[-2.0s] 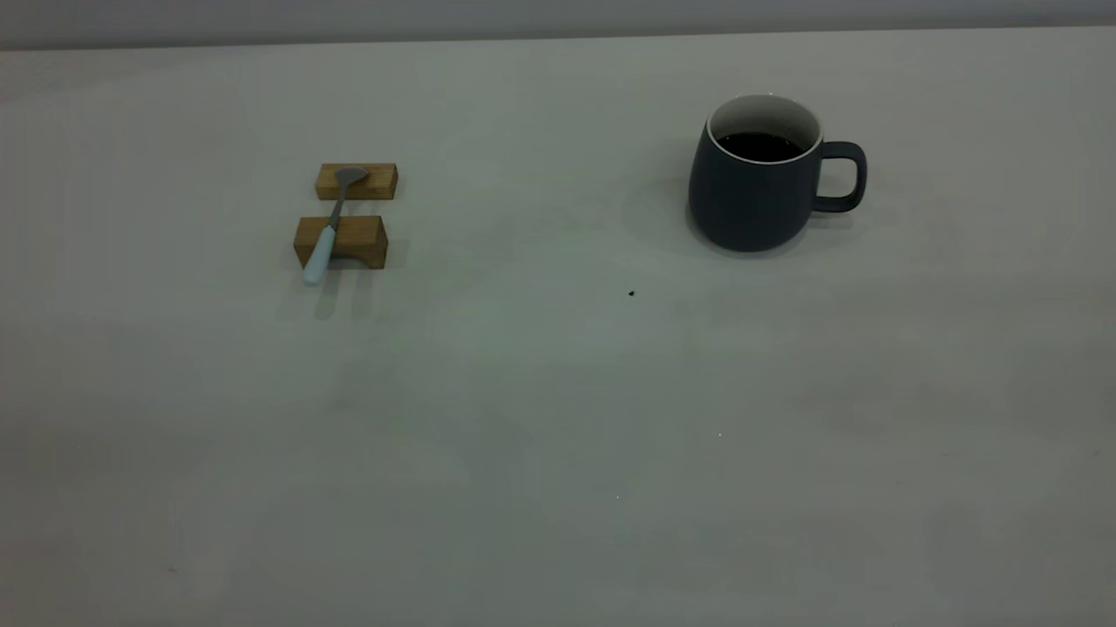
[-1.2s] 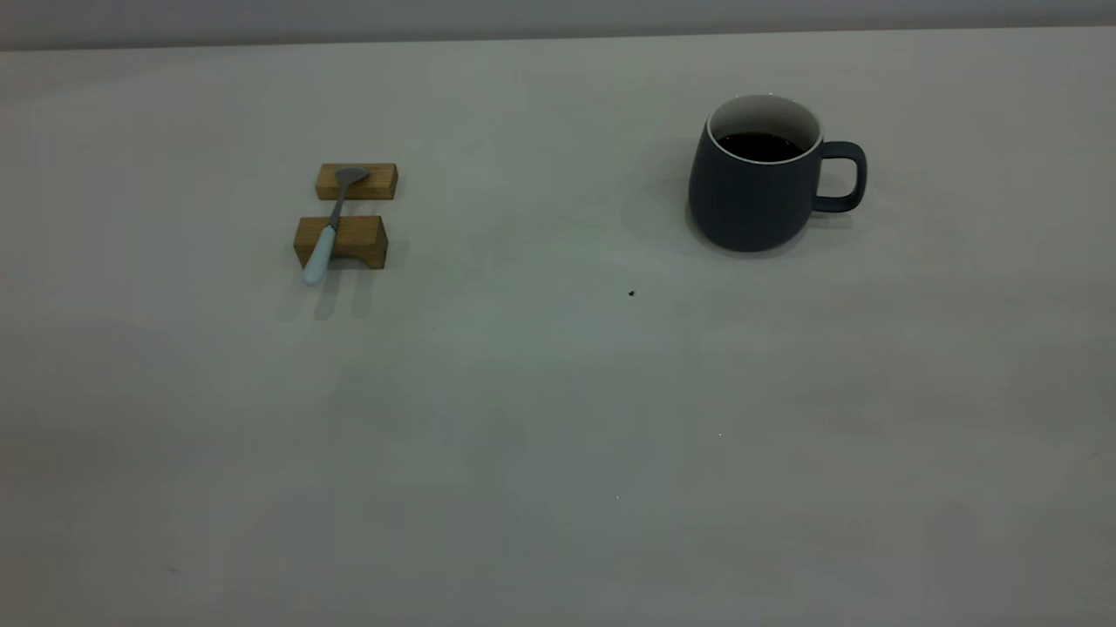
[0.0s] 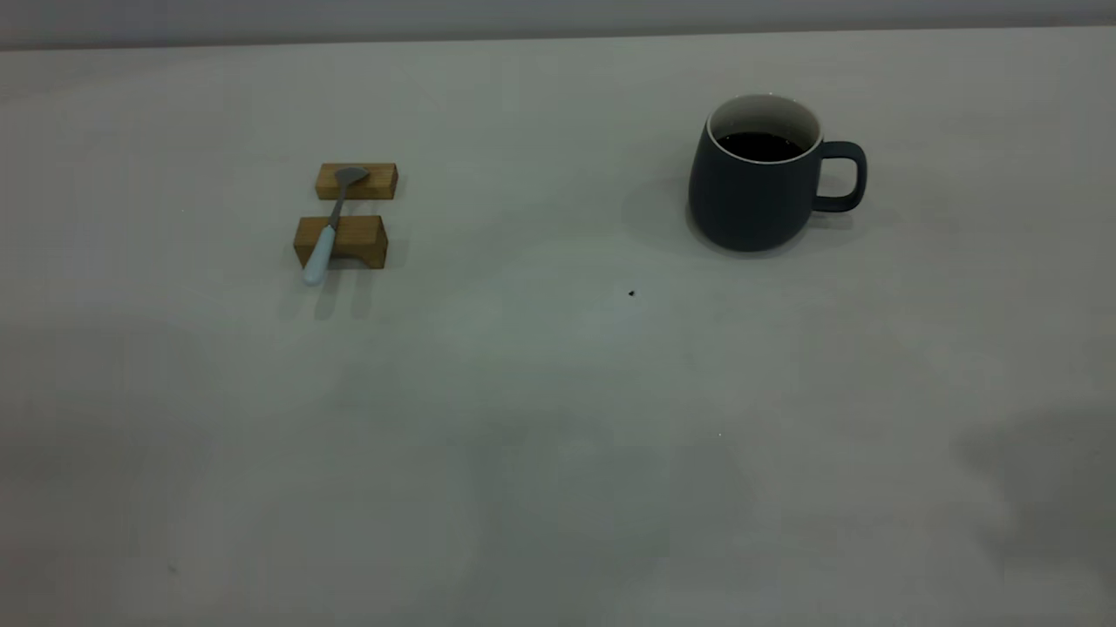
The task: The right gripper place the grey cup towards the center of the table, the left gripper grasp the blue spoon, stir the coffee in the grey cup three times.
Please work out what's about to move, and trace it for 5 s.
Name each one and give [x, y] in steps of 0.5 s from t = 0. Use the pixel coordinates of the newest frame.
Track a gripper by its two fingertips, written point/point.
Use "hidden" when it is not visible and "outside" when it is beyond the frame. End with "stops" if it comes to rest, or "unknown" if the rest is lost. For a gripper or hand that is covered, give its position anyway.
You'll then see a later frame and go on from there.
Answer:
dark grey cup with coffee: [767, 174] [767, 174] [766, 173] [764, 173] [675, 177] [588, 189] [570, 192] stops
robot's right gripper: outside [1017, 105]/[1063, 57] [925, 167]/[916, 110] [841, 189]/[836, 136] [733, 215]/[729, 163] [636, 224]/[634, 170] [719, 175]/[741, 147] [944, 12]/[1019, 11] outside outside outside

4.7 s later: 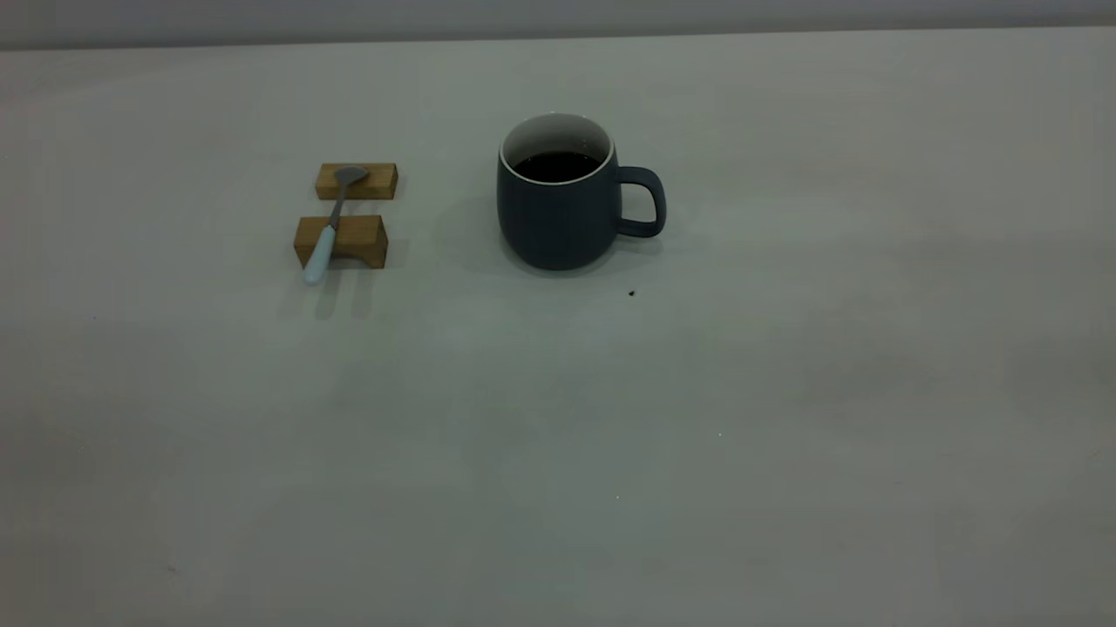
blue-handled spoon: [333, 225] [333, 225] [333, 225] [333, 225] [333, 225] [333, 225] [333, 225] [333, 225] [333, 225] [326, 211] [319, 197]
robot's left gripper: outside outside outside outside outside outside [170, 183]/[257, 178] [264, 232]/[340, 228] [288, 272]/[360, 266] [313, 280]/[349, 276] [310, 147]/[328, 143]

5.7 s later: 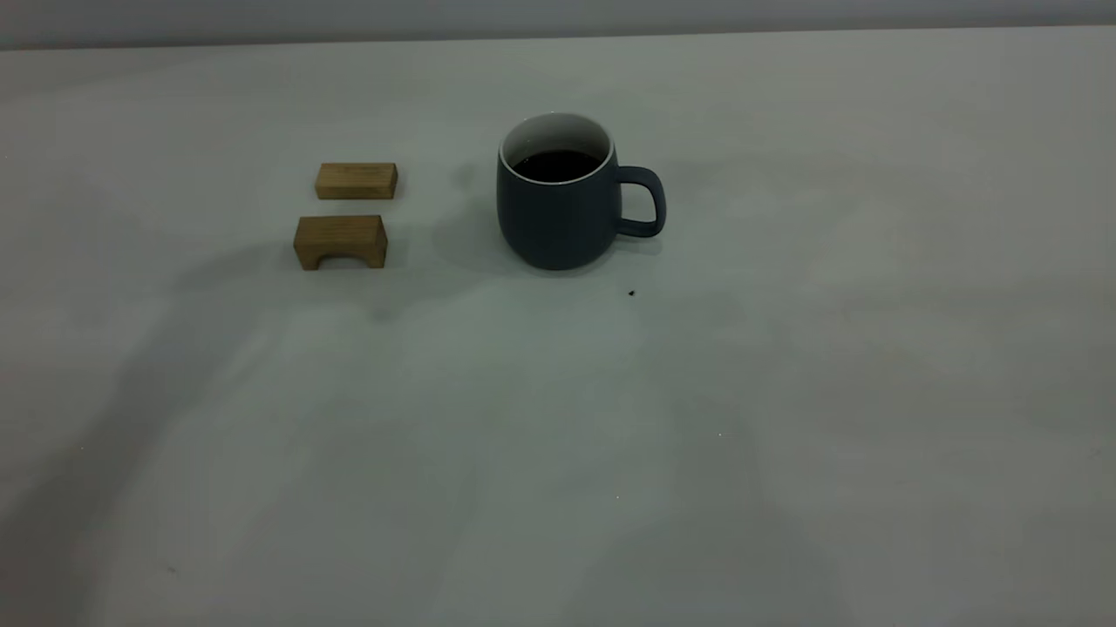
blue-handled spoon: hidden hidden [559, 47] [568, 90] [548, 96] [589, 107] [562, 110] [569, 117] [585, 127] [602, 136] [602, 142]
robot's left gripper: outside outside outside [622, 33]/[616, 24] [594, 46]/[588, 39] [636, 51]/[630, 42] [606, 66]/[602, 58] [638, 68]/[633, 59] [579, 80]/[576, 72] [639, 85]/[634, 76] [613, 88]/[609, 80]

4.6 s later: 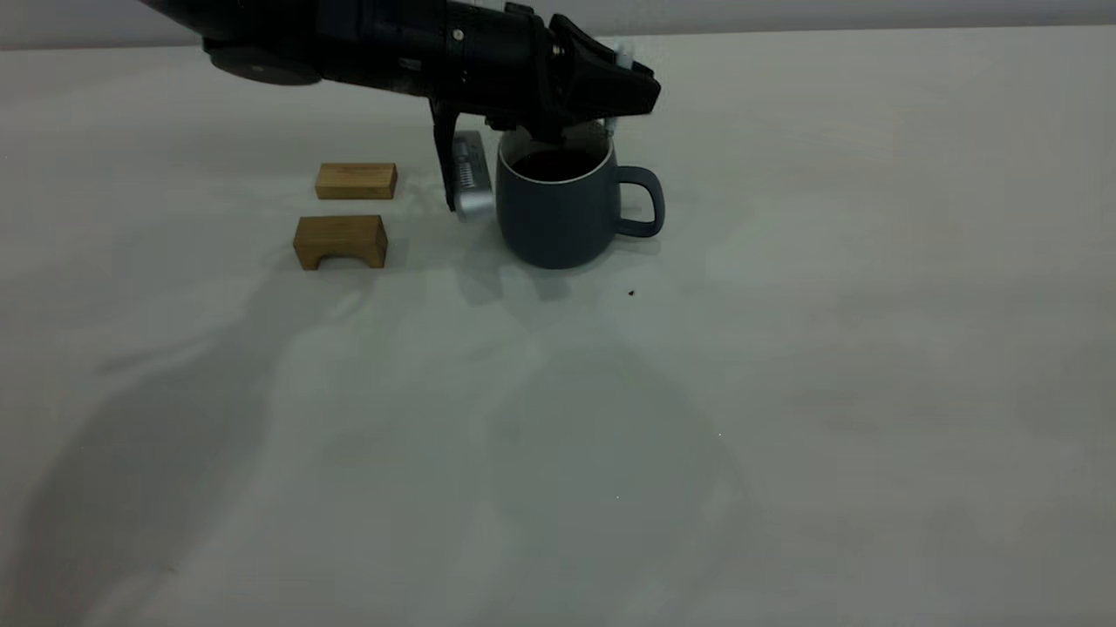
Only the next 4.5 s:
robot's left gripper: [650, 94]/[646, 86] [611, 87]/[607, 79] [620, 116]/[615, 89] [571, 120]/[605, 53] [335, 82]/[400, 46] outside outside outside outside outside

